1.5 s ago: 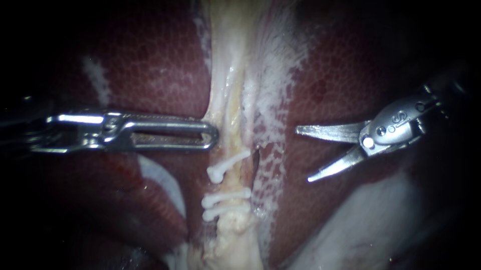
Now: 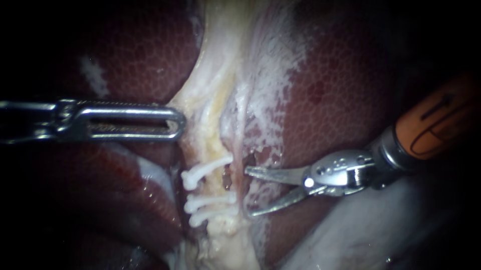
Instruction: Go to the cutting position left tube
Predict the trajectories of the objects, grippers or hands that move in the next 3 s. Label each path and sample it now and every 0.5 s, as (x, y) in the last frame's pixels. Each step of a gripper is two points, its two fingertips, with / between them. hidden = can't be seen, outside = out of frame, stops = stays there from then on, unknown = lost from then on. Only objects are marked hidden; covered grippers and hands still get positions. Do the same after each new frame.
right gripper: (245, 170)/(248, 215) (230, 173)/(230, 216) (222, 176)/(214, 217) (214, 176)/(200, 215) (210, 175)/(192, 210) (200, 188)/(189, 206) (192, 198)/(189, 202)

